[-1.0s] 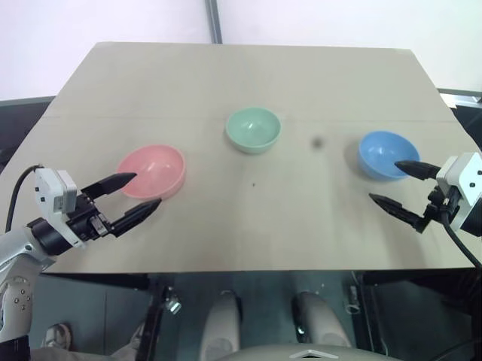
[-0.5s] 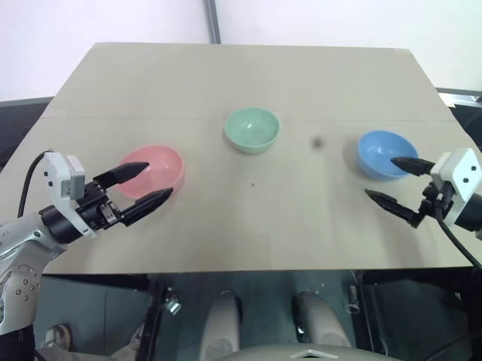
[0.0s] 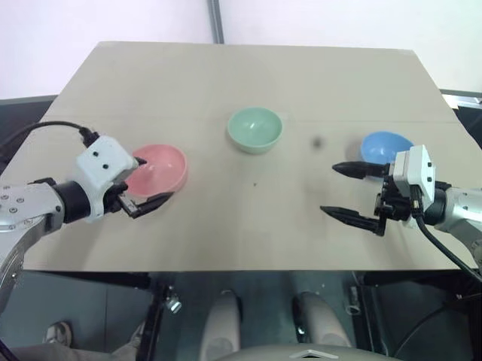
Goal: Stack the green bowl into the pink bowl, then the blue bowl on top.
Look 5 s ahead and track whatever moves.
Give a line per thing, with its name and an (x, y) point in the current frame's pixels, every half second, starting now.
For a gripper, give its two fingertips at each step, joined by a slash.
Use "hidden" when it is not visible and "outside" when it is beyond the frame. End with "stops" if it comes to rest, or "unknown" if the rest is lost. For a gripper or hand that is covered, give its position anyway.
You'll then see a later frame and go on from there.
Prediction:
pink bowl: (151, 173) (151, 173) (184, 173) (250, 171) (246, 171) (237, 171) (240, 172) (237, 174) (239, 174) (242, 174) (237, 177)
green bowl: (254, 130) (254, 130) (256, 129) (261, 128) (256, 128) (246, 127) (249, 127) (246, 126) stops
left gripper: (148, 162)/(174, 193) (151, 179)/(170, 207) (193, 192)/(200, 200) (249, 192)/(255, 198) (213, 153)/(224, 179) (185, 159)/(203, 178) (181, 156)/(201, 176) (182, 159)/(203, 179) (180, 160)/(203, 180) (178, 167)/(200, 187) (170, 166)/(194, 185)
right gripper: (331, 167)/(319, 207) (330, 168)/(317, 208) (336, 168)/(321, 206) (346, 168)/(328, 206) (343, 156)/(322, 190) (300, 105)/(276, 123) (277, 122)/(268, 126) (266, 126)/(264, 128) (246, 108)/(244, 129) (250, 134)/(263, 168) (246, 121)/(256, 158)

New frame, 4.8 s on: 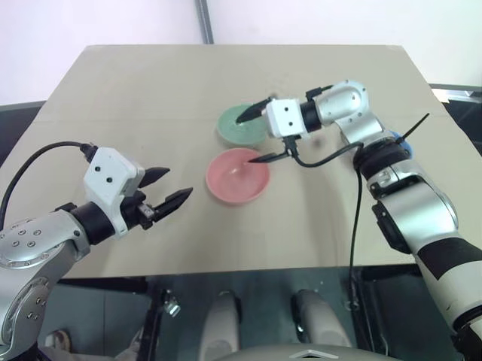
green bowl: (242, 126) (242, 126) (242, 126) (255, 113) (238, 134) (229, 156) (245, 168) (246, 171) stops
blue bowl: (381, 151) (381, 151) (381, 151) (381, 151) (383, 152) (384, 152) (391, 156) (391, 155) (334, 139) (266, 142) (245, 165)
left gripper: (170, 169)/(194, 188) (169, 160)/(194, 181) (167, 156)/(192, 179) (166, 158)/(191, 180) (163, 160)/(189, 189) (156, 163)/(181, 198) (161, 154)/(182, 192) (187, 140)/(205, 179) (187, 153)/(203, 190) (173, 170)/(190, 204) (167, 169)/(188, 203)
right gripper: (236, 122)/(247, 161) (261, 119)/(269, 153) (255, 118)/(261, 152) (262, 135)/(264, 141) (252, 158)/(253, 164) (245, 176)/(248, 184) (297, 142)/(296, 159) (355, 145)/(347, 159) (324, 156)/(314, 166) (261, 153)/(254, 173) (237, 153)/(235, 193)

